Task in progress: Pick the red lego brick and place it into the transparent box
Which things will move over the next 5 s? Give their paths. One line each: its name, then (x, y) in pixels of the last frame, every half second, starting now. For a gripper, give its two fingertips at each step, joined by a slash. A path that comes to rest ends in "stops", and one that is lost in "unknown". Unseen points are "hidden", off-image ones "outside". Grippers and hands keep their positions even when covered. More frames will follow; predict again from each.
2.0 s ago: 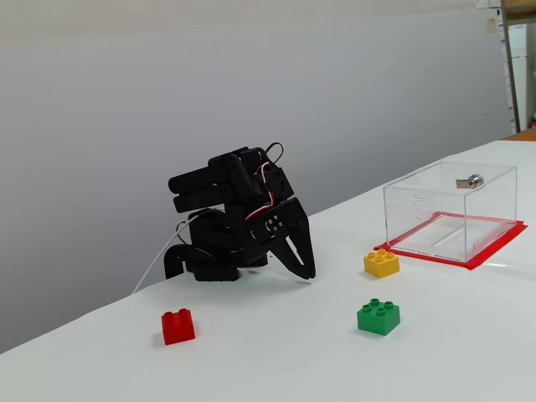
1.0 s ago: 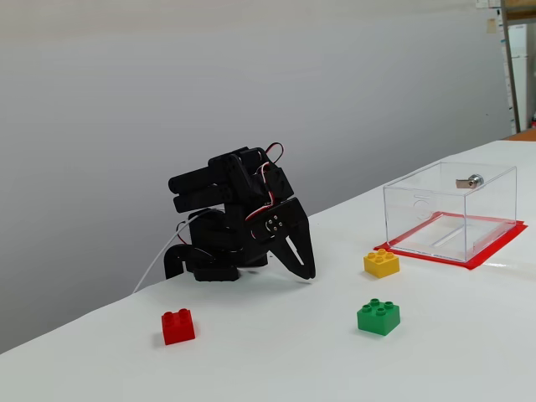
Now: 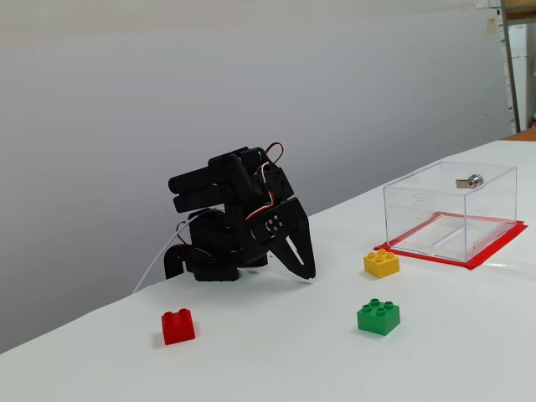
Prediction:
gripper: (306, 273)/(306, 273) (305, 274)/(305, 274) (283, 277)/(283, 277) (254, 276)/(253, 276) (224, 256)/(224, 256) (202, 265)/(202, 265) (185, 277)/(185, 277) (180, 286)/(180, 286) (182, 297)/(162, 299) (195, 289)/(137, 298) (197, 295)/(133, 306)

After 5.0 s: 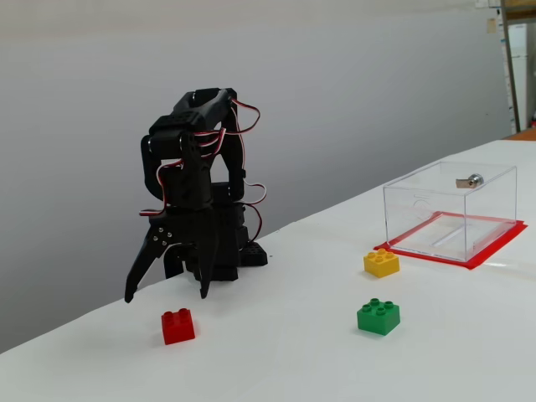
red lego brick: (178, 327) (178, 327) (178, 327) (178, 327) (178, 327) (178, 327) (180, 326) (183, 326) (183, 326) (186, 319) (196, 299)
gripper: (197, 295)/(133, 306) (194, 304)/(129, 314) (199, 309)/(136, 321) (192, 323)/(128, 333) (195, 323)/(132, 334) (196, 327)/(161, 333) (196, 327)/(161, 333) (196, 327)/(169, 332) (196, 327)/(169, 331) (201, 318)/(174, 322) (207, 305)/(180, 307)

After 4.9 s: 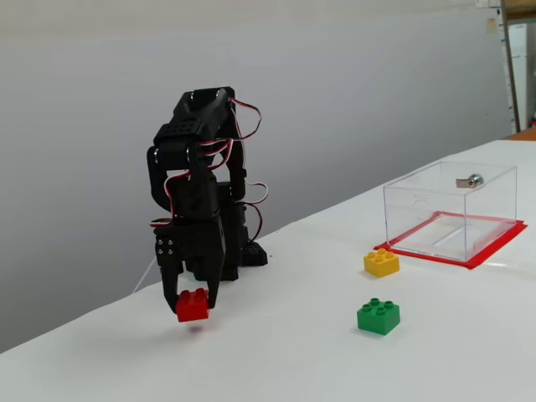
red lego brick: (192, 306) (215, 272) (271, 221) (327, 173) (383, 125) (408, 102) (424, 105) (439, 125) (443, 143) (467, 178) (497, 217)
gripper: (206, 309)/(179, 311) (231, 286)/(202, 289) (286, 244)/(255, 252) (374, 178)/(351, 188) (410, 131)/(401, 140) (410, 117)/(412, 124) (411, 119)/(418, 125) (424, 138)/(432, 144) (425, 156)/(432, 162) (422, 155)/(437, 165) (423, 156)/(433, 163)

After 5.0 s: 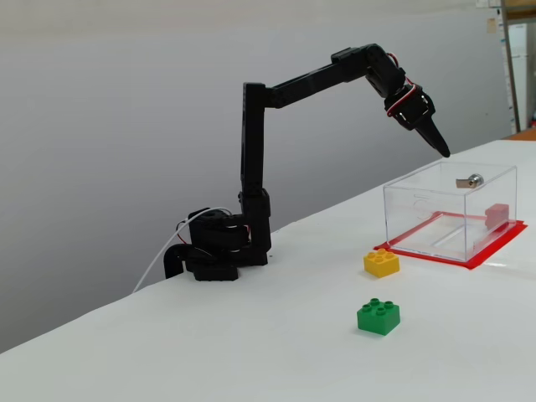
gripper: (423, 156)/(433, 163) (410, 151)/(411, 152) (400, 119)/(401, 120) (364, 95)/(363, 95) (317, 106)/(316, 106) (309, 144)/(308, 145) (316, 205)/(315, 206) (310, 244)/(309, 245) (313, 273)/(311, 274) (303, 276)/(301, 277) (304, 275)/(302, 276)

